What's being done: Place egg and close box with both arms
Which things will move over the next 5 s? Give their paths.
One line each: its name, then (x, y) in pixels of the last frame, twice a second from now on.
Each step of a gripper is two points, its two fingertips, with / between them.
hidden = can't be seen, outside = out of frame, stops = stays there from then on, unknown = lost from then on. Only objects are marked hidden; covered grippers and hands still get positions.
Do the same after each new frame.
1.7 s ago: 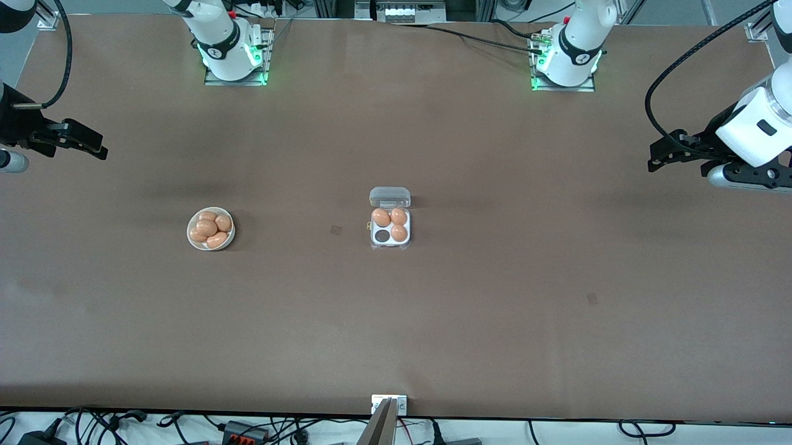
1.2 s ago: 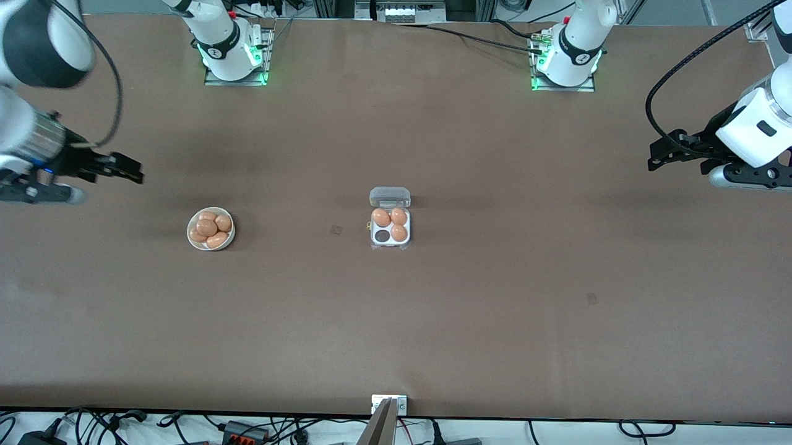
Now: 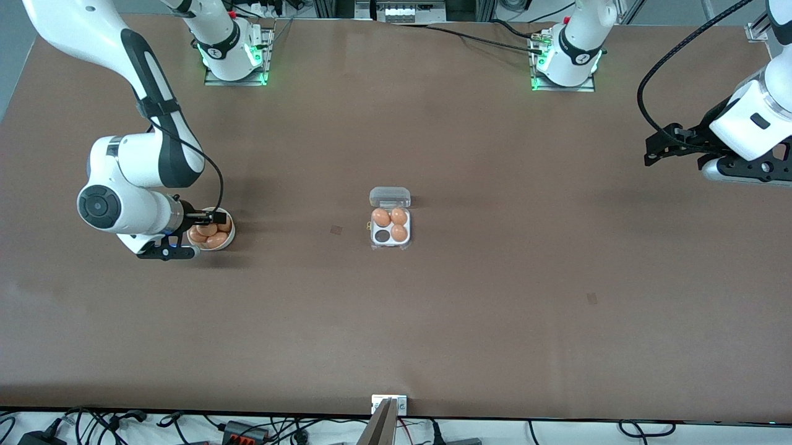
brown egg: (207, 227) (207, 227) (207, 227) (207, 227) (207, 234) (281, 237) (344, 233) (374, 232) (380, 233) stops
robot's right gripper: (186, 220)/(220, 220) (189, 222)/(221, 222) (191, 225)/(221, 226) (199, 226)/(216, 226) (193, 238)/(211, 238) (268, 237)/(287, 235) (343, 233)/(360, 230) (366, 229)/(382, 227) (371, 231)/(387, 231) (365, 231)/(395, 230) (329, 233)/(365, 235)

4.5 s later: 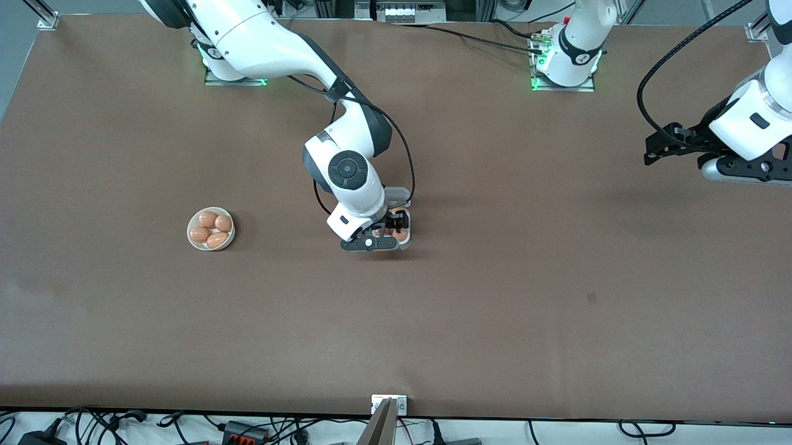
robot's left gripper: (647, 160)/(697, 164) (647, 160)/(697, 164) (647, 160)/(697, 164) (643, 147)/(691, 151) (615, 148)/(654, 154) (545, 136)/(549, 137) (453, 138)/(454, 138) (414, 150)/(414, 150) (392, 176)/(393, 176) (399, 227)/(400, 227) (417, 220)/(418, 220)
robot's right gripper: (364, 231)/(396, 230) (320, 232)/(357, 234) (230, 228)/(272, 235) (171, 230)/(214, 236) (96, 231)/(141, 237) (50, 195)/(100, 199) (56, 169)/(103, 174) (59, 158)/(105, 162) stops

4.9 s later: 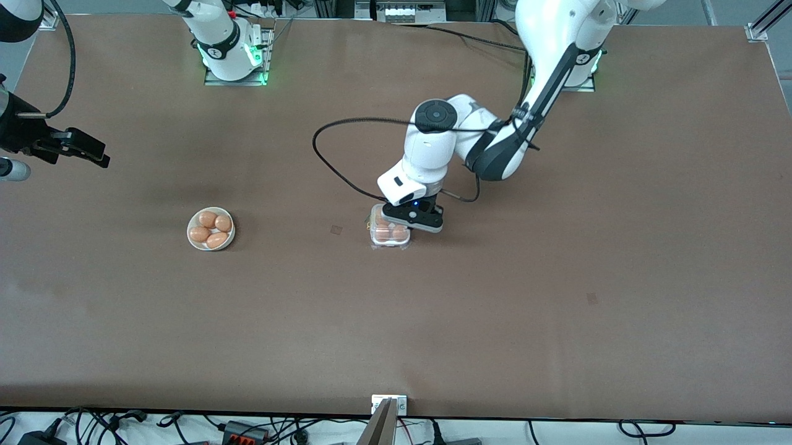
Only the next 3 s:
robot's left gripper: (409, 227)/(410, 227) (430, 208)/(430, 208) (473, 204)/(475, 205) (550, 197)/(564, 199) (606, 176)/(651, 183) (649, 174)/(700, 177) (650, 158)/(700, 164)

